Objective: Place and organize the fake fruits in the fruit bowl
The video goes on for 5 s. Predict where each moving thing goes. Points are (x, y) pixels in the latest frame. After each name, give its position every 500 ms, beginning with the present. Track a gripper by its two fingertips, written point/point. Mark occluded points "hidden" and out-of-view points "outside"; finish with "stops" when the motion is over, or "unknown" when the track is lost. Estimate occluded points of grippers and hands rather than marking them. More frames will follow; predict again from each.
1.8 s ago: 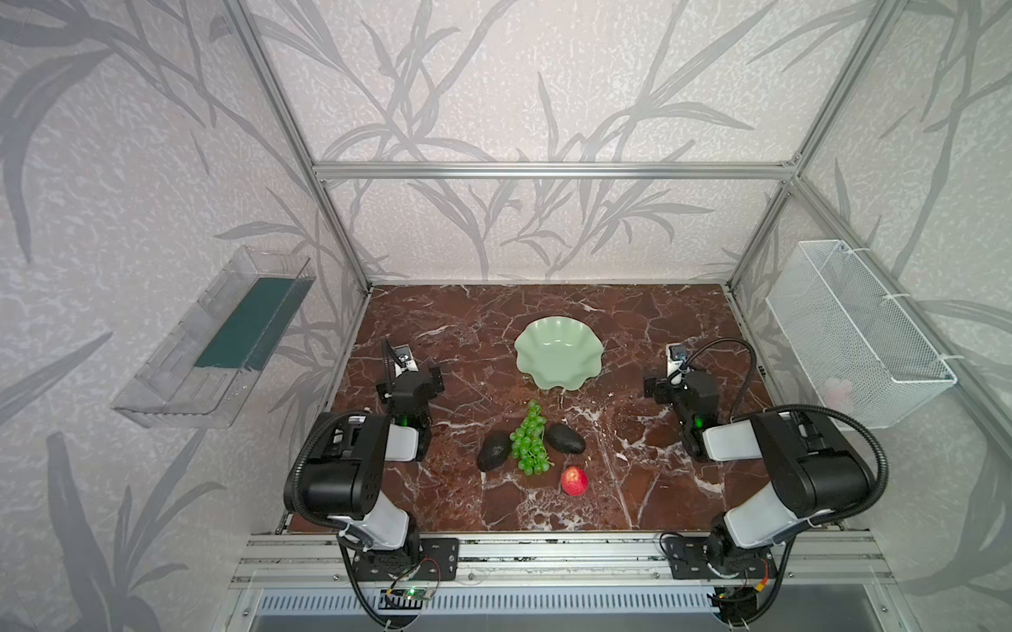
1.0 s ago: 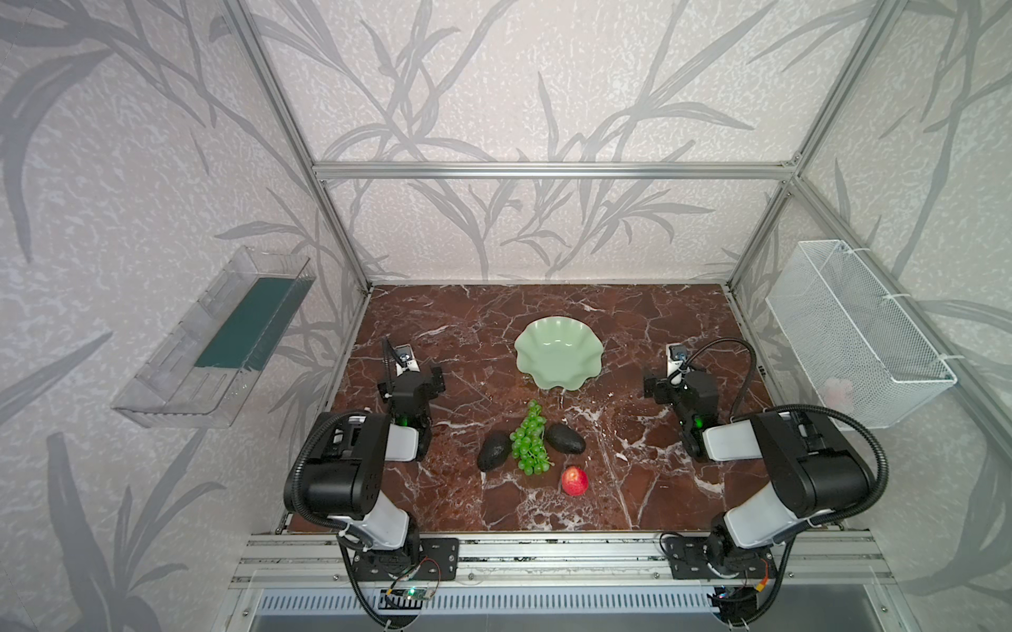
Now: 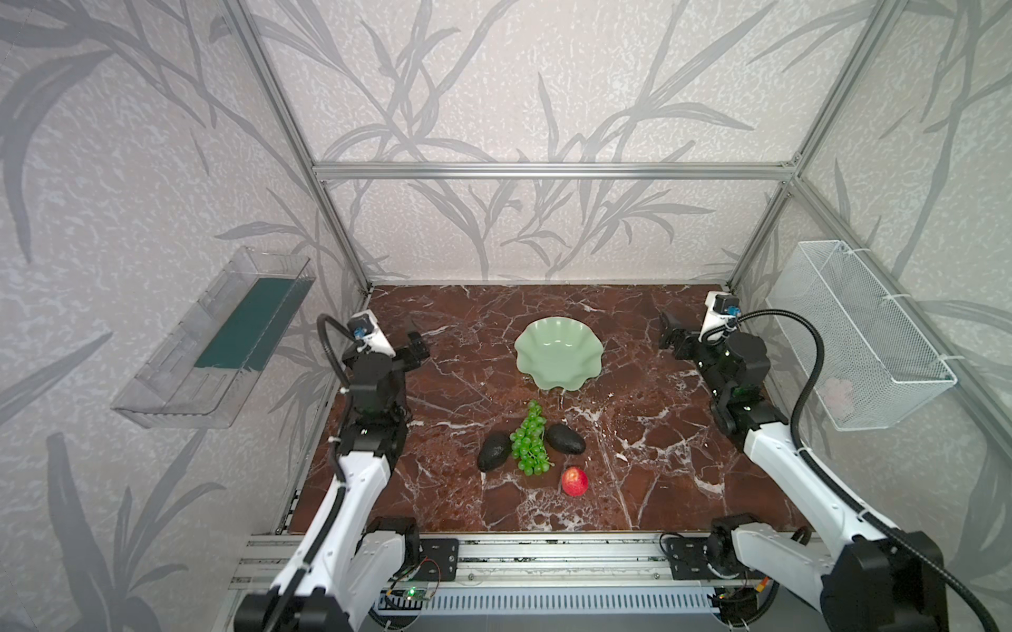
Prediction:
dark avocado: (564, 438) (564, 438) (564, 438) (571, 435) (590, 422) (560, 362) stops
left gripper: (357, 348)/(417, 332) (376, 354)/(431, 342) (378, 358)/(429, 347) (377, 359)/(427, 348) (376, 359)/(425, 348) (376, 359)/(425, 348) (376, 359)/(425, 348) (376, 359)/(425, 348) (397, 363)/(444, 356) (442, 387)/(485, 387) (471, 435)/(508, 439)
right gripper: (663, 316)/(718, 327) (602, 416)/(635, 399) (567, 446)/(584, 423) (567, 445)/(578, 424) (582, 430)/(593, 411) (553, 371)/(564, 352) (549, 367)/(560, 349) (546, 366)/(561, 346) (559, 368)/(585, 354) (588, 373)/(627, 372) (600, 377)/(641, 380)

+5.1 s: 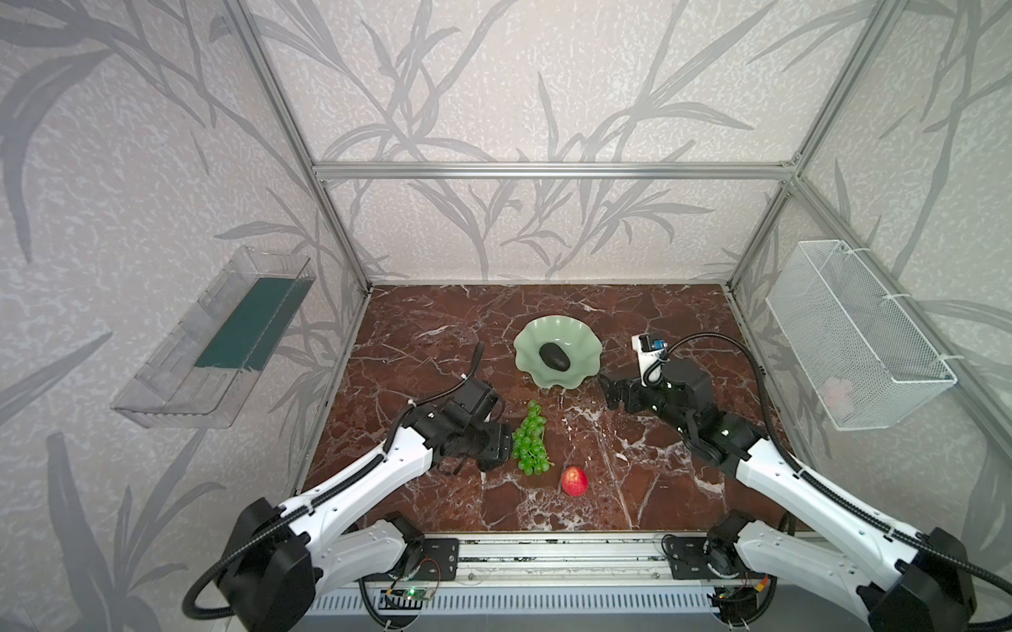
dark avocado: (493, 450) (493, 450) hidden hidden hidden hidden (576, 354) stops
left gripper: (474, 446)/(509, 450) (478, 455)/(511, 458) (476, 453)/(503, 458) (505, 386)/(533, 392) (558, 335)/(584, 343) (562, 342)/(587, 348) (562, 346)/(589, 353) (556, 343)/(590, 349) (498, 331)/(539, 336) (442, 336)/(486, 338) (411, 343)/(457, 342)
right gripper: (601, 378)/(642, 381) (604, 381)/(645, 384) (601, 381)/(642, 384) (603, 380)/(646, 383) (625, 400)/(667, 403) (629, 406)/(671, 409) (629, 408)/(672, 411) (624, 406)/(666, 408) (592, 445)/(630, 434) (571, 480)/(598, 458) (563, 497)/(580, 469)

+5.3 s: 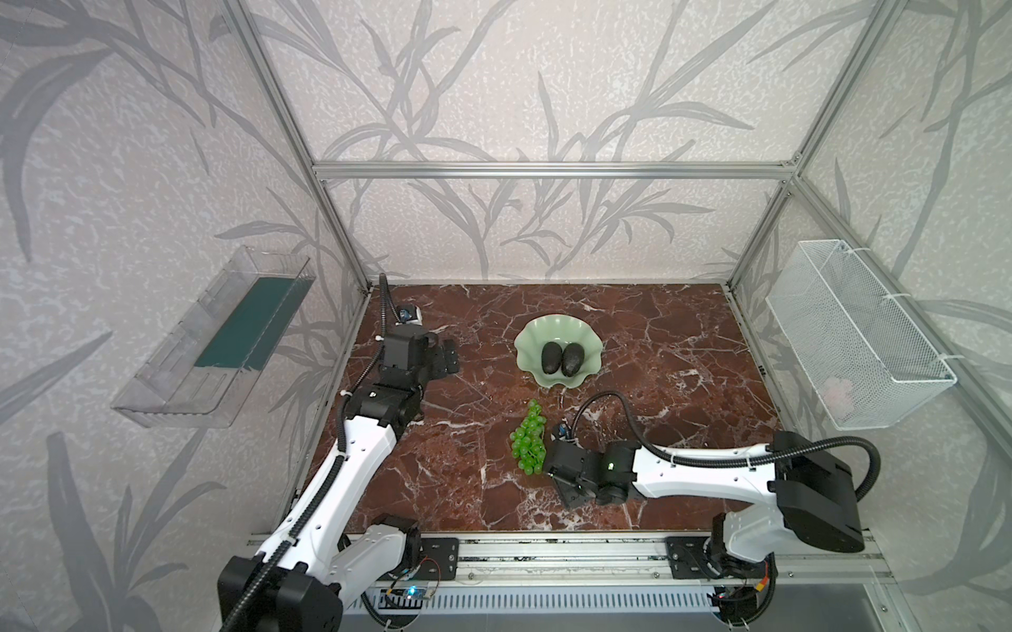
red apple: hidden hidden hidden (577, 368) hidden hidden hidden hidden (563, 333) stops
left gripper: (408, 343)/(454, 341) (406, 343)/(452, 341) (402, 344)/(449, 341) (397, 347)/(444, 342) (395, 348)/(443, 343) (395, 348)/(443, 343) (394, 348)/(441, 342) (421, 355)/(467, 353) (462, 378)/(504, 382) (507, 437)/(543, 443) (516, 445)/(550, 451)
right gripper: (564, 499)/(577, 469) (569, 490)/(578, 468) (572, 443)/(582, 421) (567, 361)/(578, 343) (557, 338)/(571, 325) (555, 337)/(570, 324) (552, 339)/(573, 324) (579, 362)/(610, 355) (609, 386)/(651, 388) (613, 383)/(654, 386) (617, 386)/(660, 391)

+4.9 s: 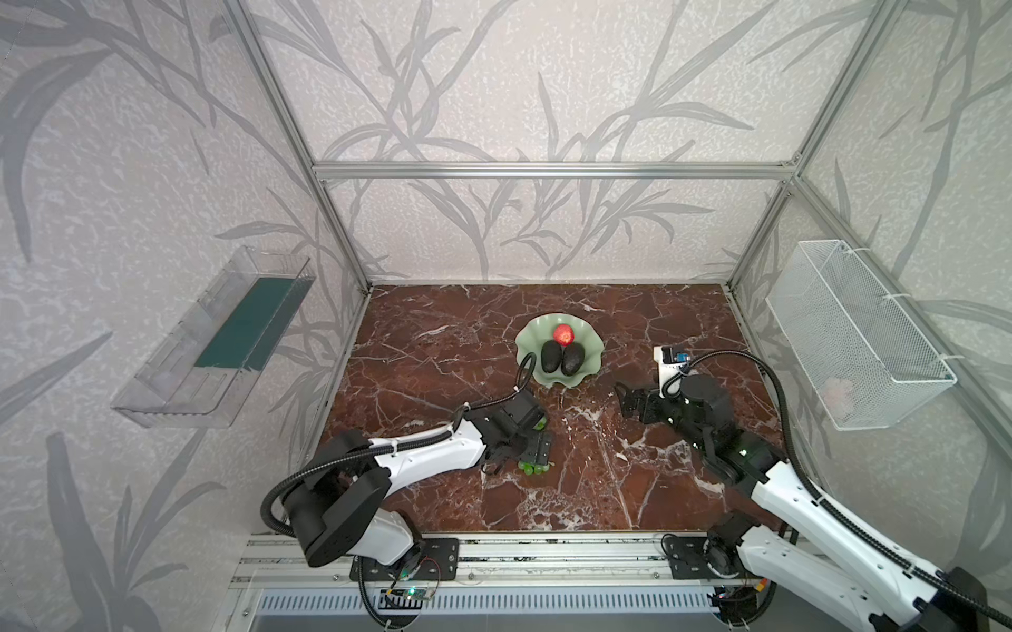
green grape bunch: (533, 442) (534, 442) (530, 442) (530, 442) (531, 442) (529, 442) (520, 435) (511, 412) (516, 371) (528, 346) (536, 346)
left gripper: (516, 446)/(550, 452) (518, 442)/(549, 447) (515, 439)/(540, 444) (510, 438)/(543, 443) (518, 441)/(549, 445) (516, 439)/(537, 443) (508, 430)/(529, 434) (498, 402)/(519, 405) (501, 359)/(522, 362) (517, 336)/(536, 339) (527, 337)/(549, 341)

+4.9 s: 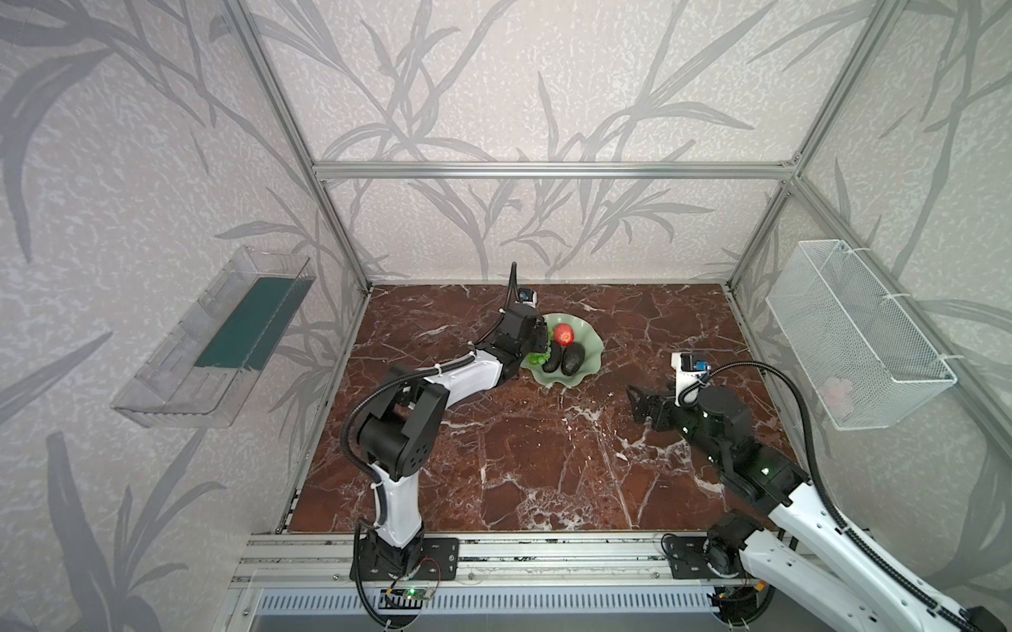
left gripper: (528, 338)/(547, 341) (523, 333)/(557, 338) (485, 324)/(529, 326) (412, 359)/(467, 350) (377, 382)/(437, 368) stops
right gripper: (629, 389)/(672, 393) (631, 390)/(674, 395) (636, 382)/(682, 388) (649, 380)/(698, 386) stops

